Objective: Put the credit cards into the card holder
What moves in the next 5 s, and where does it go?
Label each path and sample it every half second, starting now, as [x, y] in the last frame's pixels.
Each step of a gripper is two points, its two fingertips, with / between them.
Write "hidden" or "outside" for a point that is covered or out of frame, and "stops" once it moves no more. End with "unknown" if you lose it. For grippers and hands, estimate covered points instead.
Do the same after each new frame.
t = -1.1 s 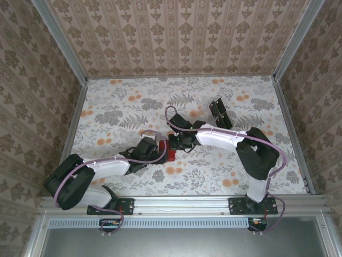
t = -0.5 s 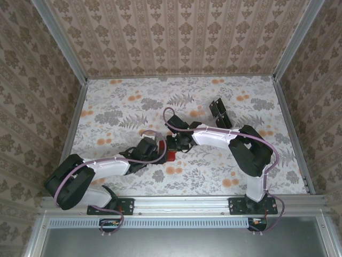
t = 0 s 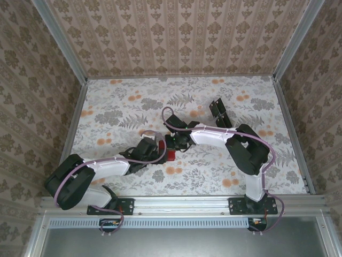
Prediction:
robot's left gripper: [147, 152]/[163, 154] [147, 152]/[164, 153] [147, 152]/[164, 153] [147, 152]/[163, 153] [147, 152]/[163, 153] [147, 152]/[163, 153] [147, 152]/[164, 153] [147, 152]/[164, 153] [146, 152]/[163, 153] [133, 152]/[150, 149] [135, 150]/[152, 147]

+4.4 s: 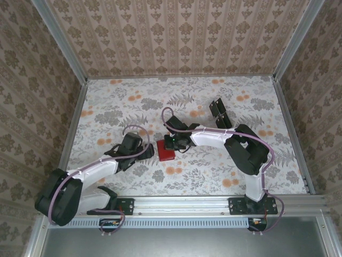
robot's left gripper: [133, 152]/[150, 149] [135, 150]/[152, 147] [136, 149]/[153, 147] [136, 147]/[153, 145] [134, 148]/[151, 145] [119, 131]/[137, 126] [108, 116]/[129, 115] [92, 124]/[112, 122] [94, 128]/[113, 127] [91, 129]/[110, 127] [106, 123]/[124, 124]
robot's right gripper: [167, 147]/[167, 147] [167, 147]/[167, 147] [167, 148]/[167, 148] [164, 148]/[168, 148] [159, 148]/[167, 147] [167, 118]/[182, 117] [218, 98]/[238, 103] [249, 110]/[268, 119] [248, 116]/[267, 124] [244, 113]/[263, 120] [239, 116]/[258, 121]

